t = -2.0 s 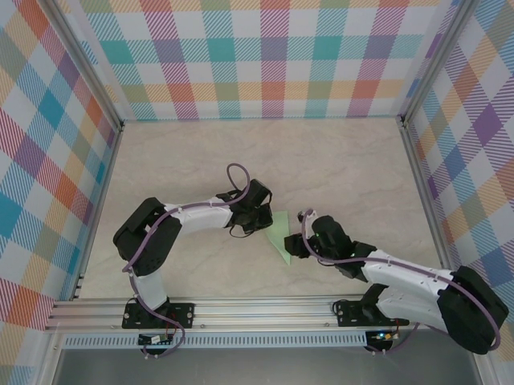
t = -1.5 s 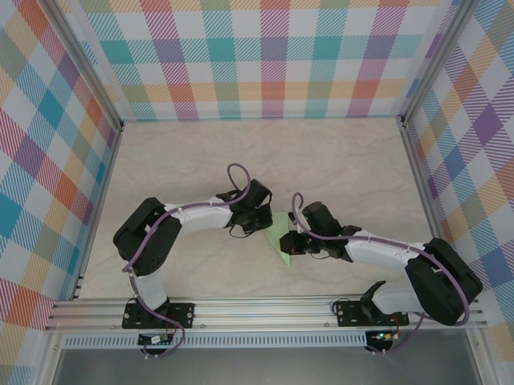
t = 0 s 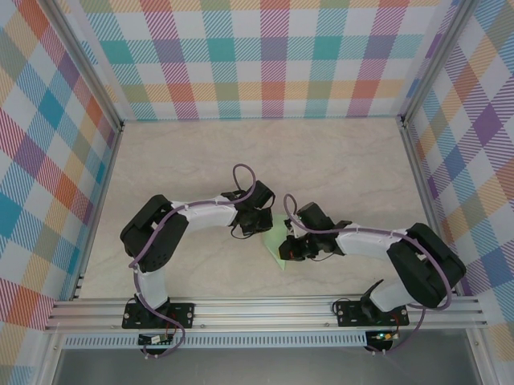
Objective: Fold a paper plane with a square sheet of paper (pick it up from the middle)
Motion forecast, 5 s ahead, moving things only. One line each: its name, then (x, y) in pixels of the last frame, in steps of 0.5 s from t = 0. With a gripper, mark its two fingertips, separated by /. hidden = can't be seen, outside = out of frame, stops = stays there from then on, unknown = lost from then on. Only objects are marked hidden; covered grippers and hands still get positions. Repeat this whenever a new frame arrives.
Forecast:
robot's right gripper: (279, 257)/(279, 257) (280, 259)/(280, 259) (276, 254)/(276, 254) (279, 257)/(279, 257) (275, 254)/(283, 251) (276, 258)/(284, 252) (275, 252)/(281, 248) (280, 250)/(281, 249) (278, 252)/(282, 250) (280, 260)/(288, 256) (284, 266)/(290, 264)

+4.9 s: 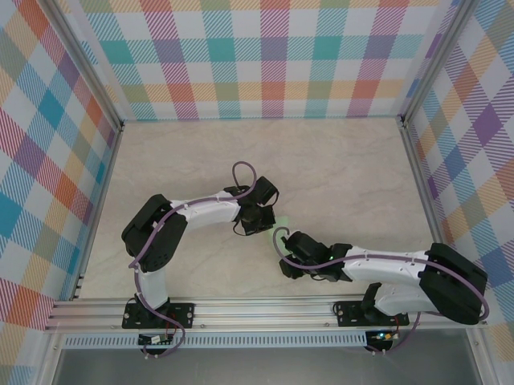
robot's left gripper: (268, 228)/(268, 228) (268, 227)/(268, 227) (268, 227)/(268, 227) (268, 228)/(268, 228) (268, 227)/(268, 227) (257, 218)/(268, 214) (261, 220)/(265, 219) (278, 224)/(281, 223) (274, 220)/(291, 214) (270, 228)/(281, 226) (274, 230)/(274, 230)
robot's right gripper: (283, 265)/(290, 262) (284, 266)/(287, 264) (280, 261)/(287, 257) (280, 257)/(285, 254) (283, 254)/(284, 254) (282, 254)/(282, 254) (286, 252)/(286, 252) (288, 250)/(288, 250) (291, 251)/(291, 251) (289, 255)/(290, 255) (285, 257)/(290, 256)

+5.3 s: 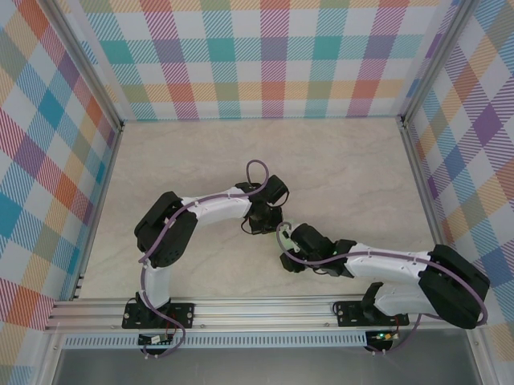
light green folded paper: (288, 239) (288, 239) (287, 238) (283, 238) (279, 237) (275, 238) (279, 236) (287, 234) (277, 234) (267, 233) (264, 232)
robot's left gripper: (274, 230)/(274, 230) (274, 230)/(274, 230) (274, 230)/(274, 230) (274, 230)/(274, 230) (252, 218)/(264, 214) (254, 224)/(259, 222) (267, 224)/(271, 222) (274, 228)/(278, 227) (261, 221)/(267, 218) (238, 222)/(245, 219) (248, 227)/(255, 224)
robot's right gripper: (283, 259)/(290, 255) (283, 257)/(288, 253) (284, 254)/(288, 251) (285, 253)/(286, 253) (281, 255)/(281, 255) (276, 253)/(276, 253) (279, 249)/(279, 249) (285, 249)/(285, 249) (275, 242)/(275, 242) (258, 244)/(258, 244) (263, 244)/(263, 244)

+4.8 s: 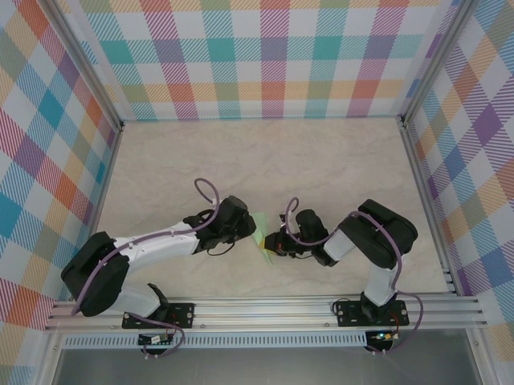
robot's left gripper: (243, 228)/(251, 224) (252, 226)/(265, 221) (245, 221)/(262, 215) (242, 226)/(258, 221) (249, 233)/(258, 230) (252, 232)/(253, 232) (256, 229)/(256, 229) (257, 229)/(258, 229) (258, 228)/(258, 228) (258, 228)/(258, 228) (251, 228)/(260, 224)
robot's right gripper: (261, 245)/(261, 245) (265, 243)/(265, 243) (263, 246)/(264, 247) (265, 248)/(266, 248) (265, 248)/(267, 248) (264, 249)/(268, 249) (262, 257)/(271, 250) (264, 253)/(272, 246) (268, 249)/(272, 246) (266, 251)/(271, 247) (269, 251)/(269, 251)

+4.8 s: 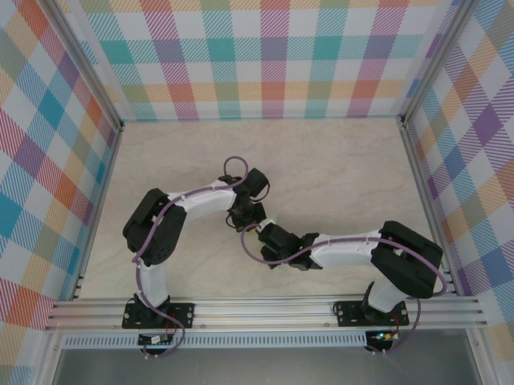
robot's left gripper: (257, 229)/(258, 228) (244, 216)/(258, 211) (253, 225)/(259, 222) (265, 224)/(268, 222) (261, 229)/(265, 228) (265, 231)/(268, 229) stops
robot's right gripper: (267, 250)/(268, 249) (272, 250)/(272, 250) (269, 250)/(269, 250) (269, 248)/(269, 248) (270, 247)/(270, 247) (270, 247)/(270, 247) (271, 247)/(275, 249) (275, 253)/(275, 253) (272, 257)/(273, 258) (273, 263)/(274, 264) (274, 265)/(274, 265)

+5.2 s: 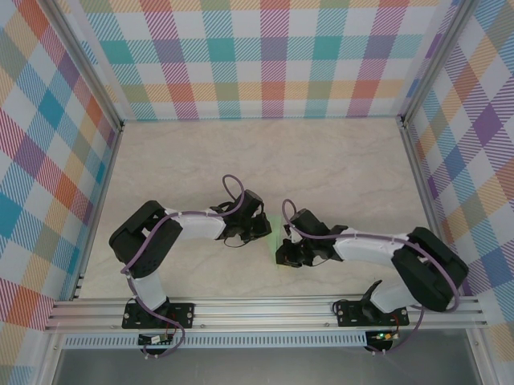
robot's left gripper: (268, 232)/(269, 232) (268, 232)/(269, 232) (268, 232)/(269, 232) (269, 234)/(270, 233) (269, 234)/(270, 233) (269, 233)/(272, 232) (270, 223)/(274, 222) (268, 226)/(272, 225) (270, 224)/(273, 223) (269, 219)/(273, 217) (261, 204)/(265, 202)
robot's right gripper: (276, 262)/(278, 262) (273, 256)/(274, 256) (271, 261)/(271, 261) (277, 269)/(277, 269) (281, 267)/(282, 267) (275, 252)/(275, 252) stops

